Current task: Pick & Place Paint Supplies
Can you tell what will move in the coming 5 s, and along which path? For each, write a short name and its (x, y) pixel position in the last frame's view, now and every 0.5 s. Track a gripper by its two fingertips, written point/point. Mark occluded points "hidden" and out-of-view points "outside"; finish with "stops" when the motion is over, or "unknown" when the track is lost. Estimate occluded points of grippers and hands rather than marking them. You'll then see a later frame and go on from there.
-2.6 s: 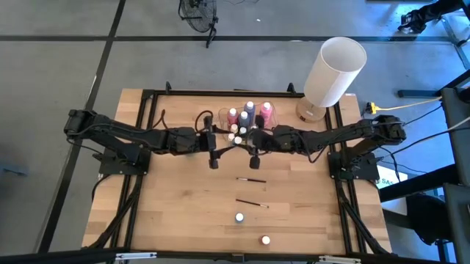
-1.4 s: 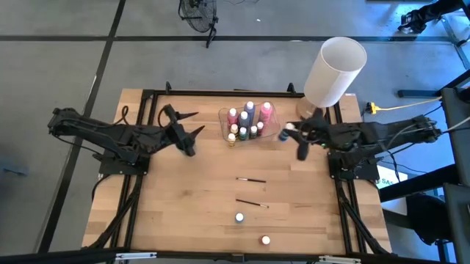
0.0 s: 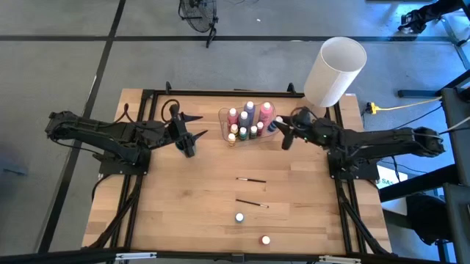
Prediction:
small blue paint bottle: (275, 125) (274, 122) (273, 123) (271, 125) (270, 126) (269, 127) (266, 128) (264, 129) (263, 130) stops
robot's right gripper: (274, 121)/(276, 117) (271, 117)/(275, 114) (271, 118)/(275, 115) (268, 120)/(272, 117) (268, 121)/(271, 118) (265, 123)/(269, 120) (263, 123)/(266, 120) (260, 124)/(264, 120) (258, 126)/(262, 123) stops

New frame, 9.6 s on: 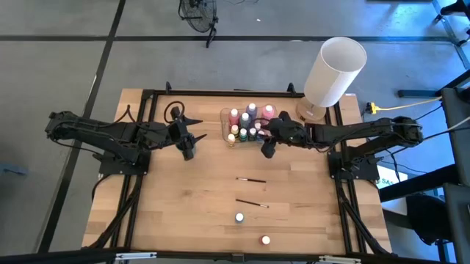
robot's left gripper: (203, 121)/(207, 134) (205, 127)/(207, 139) (218, 143)/(218, 155) (223, 163)/(220, 174) (228, 163)/(225, 174) (227, 165)/(223, 176) (224, 166)/(220, 177) (229, 158)/(226, 170) (238, 162)/(235, 173) (242, 175)/(239, 186) (238, 173)/(236, 184)
robot's right gripper: (256, 134)/(260, 127) (257, 163)/(257, 154) (259, 174)/(259, 165) (260, 179)/(259, 170) (260, 182)/(259, 172) (259, 175)/(259, 165) (260, 174)/(260, 164) (263, 161)/(265, 152) (294, 184)/(292, 173) (290, 193)/(287, 182) (290, 193)/(287, 182)

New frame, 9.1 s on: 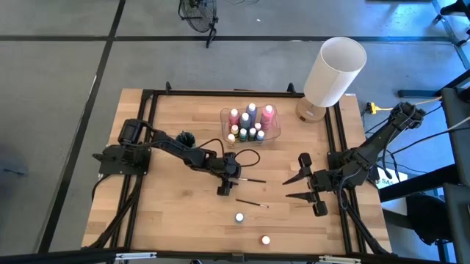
black-handled paintbrush: (251, 180) (251, 180) (251, 180) (251, 180) (251, 180) (247, 179) (243, 171) (230, 162) (217, 150) (202, 134) (186, 116)
robot's left gripper: (236, 176)/(234, 186) (235, 176)/(234, 185) (235, 178)/(234, 184) (235, 179)/(234, 182) (234, 182)/(234, 182) (234, 181)/(234, 181) (227, 170)/(227, 170) (214, 163)/(214, 163) (199, 145)/(199, 145) (191, 125)/(191, 125) (169, 106)/(169, 106)
robot's right gripper: (286, 196)/(283, 185) (286, 196)/(283, 185) (286, 196)/(283, 185) (286, 196)/(283, 185) (286, 196)/(283, 185) (286, 196)/(283, 185) (286, 196)/(283, 185) (286, 196)/(283, 185) (285, 193)/(283, 182) (281, 181)/(280, 170) (280, 181)/(280, 170)

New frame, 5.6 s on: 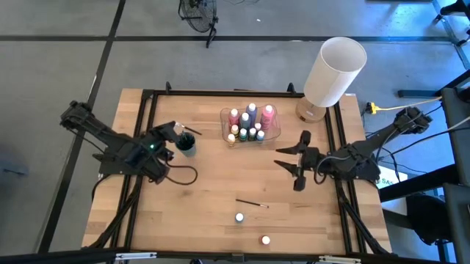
black-handled paintbrush: (188, 128) (189, 149) (185, 135) (175, 121) (178, 127) (183, 136) (182, 135) (184, 137) (185, 139) stops
robot's left gripper: (175, 122)/(175, 122) (175, 143)/(175, 143) (172, 130)/(172, 130) (157, 113)/(157, 113) (162, 116)/(162, 116) (171, 129)/(171, 129) (169, 127)/(169, 127) (171, 127)/(171, 127) (173, 130)/(173, 130) (177, 132)/(177, 132) (179, 134)/(178, 134)
robot's right gripper: (274, 161)/(276, 151) (271, 166)/(272, 156) (271, 166)/(272, 156) (271, 165)/(272, 155) (270, 159)/(272, 150) (264, 156)/(266, 147) (257, 156)/(260, 147) stops

